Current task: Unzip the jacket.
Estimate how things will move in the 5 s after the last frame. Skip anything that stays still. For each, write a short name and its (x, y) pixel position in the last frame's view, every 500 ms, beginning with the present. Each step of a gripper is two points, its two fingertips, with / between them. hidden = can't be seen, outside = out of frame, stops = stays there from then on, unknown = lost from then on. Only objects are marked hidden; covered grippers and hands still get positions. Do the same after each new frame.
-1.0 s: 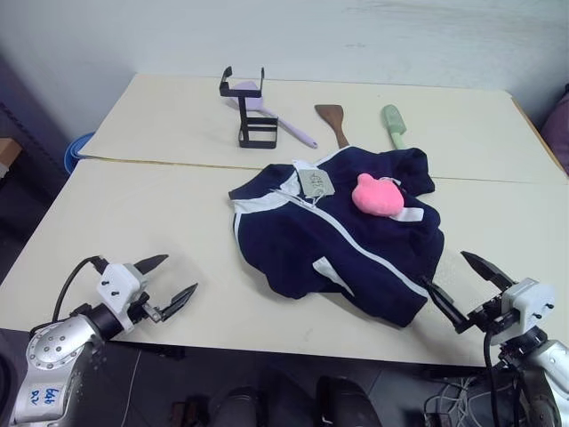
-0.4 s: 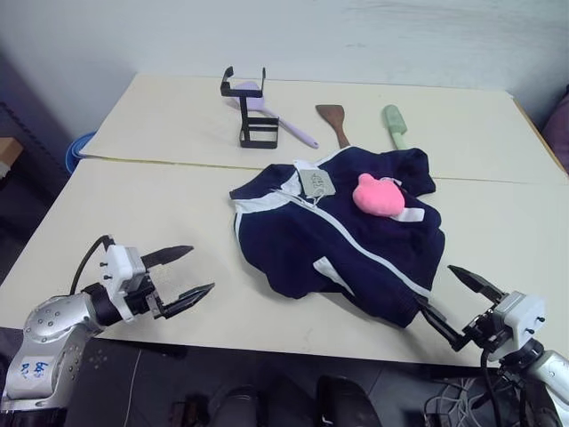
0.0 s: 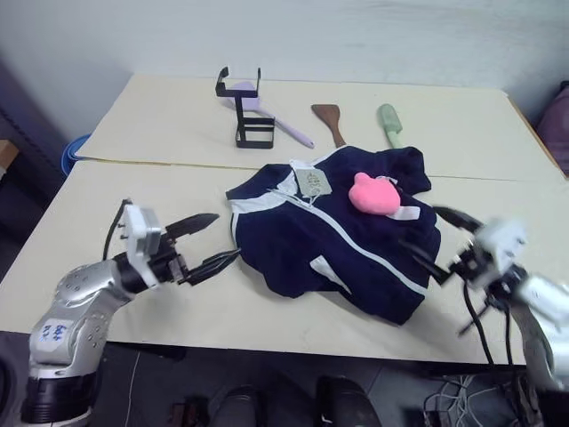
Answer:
navy jacket with white trim: (340, 229) (348, 230) (360, 234) (348, 230) (353, 231) (353, 244) (349, 265) (354, 285) (352, 291) stops
pink plush toy: (374, 195) (376, 198) (541, 218) hidden (565, 302) (566, 302) (565, 297) (566, 303) (567, 298) (567, 298) (565, 294)
grey paper zipper tag: (313, 181) (321, 181) (334, 182) (322, 182) (327, 182) (319, 199) (300, 227) (300, 239) (298, 240) (298, 239) (294, 238)
left gripper: (220, 215)/(242, 249) (240, 217)/(262, 250) (265, 226)/(282, 265) (265, 231)/(274, 271) (268, 222)/(274, 263) (275, 256)/(279, 288) (280, 321)/(281, 336) (269, 325)/(267, 349) (262, 257)/(263, 296) (273, 252)/(276, 295) (276, 260)/(279, 302)
right gripper: (432, 207)/(398, 241) (370, 187)/(357, 202) (539, 202)/(530, 206) (540, 223)/(507, 252) (407, 273)/(383, 307) (391, 293)/(379, 311) (422, 307)/(419, 316) (445, 338)/(425, 368) (402, 261)/(387, 298) (326, 227)/(309, 250) (297, 238)/(292, 244)

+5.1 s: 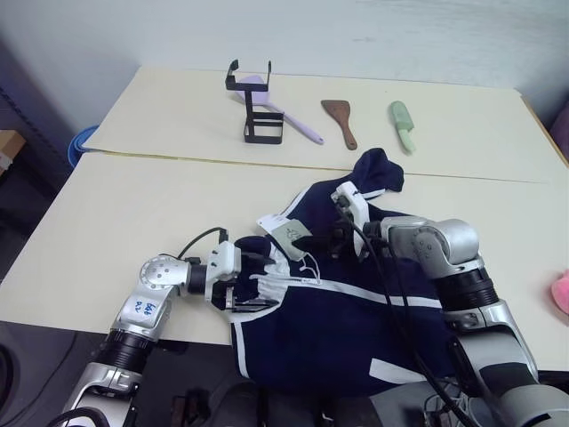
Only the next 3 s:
grey paper zipper tag: (293, 238) (281, 232) (319, 192) (414, 191) hidden hidden hidden
right gripper: (293, 241)/(292, 244) (289, 242)/(288, 244) (332, 201)/(331, 204) (434, 193)/(431, 197) outside outside outside

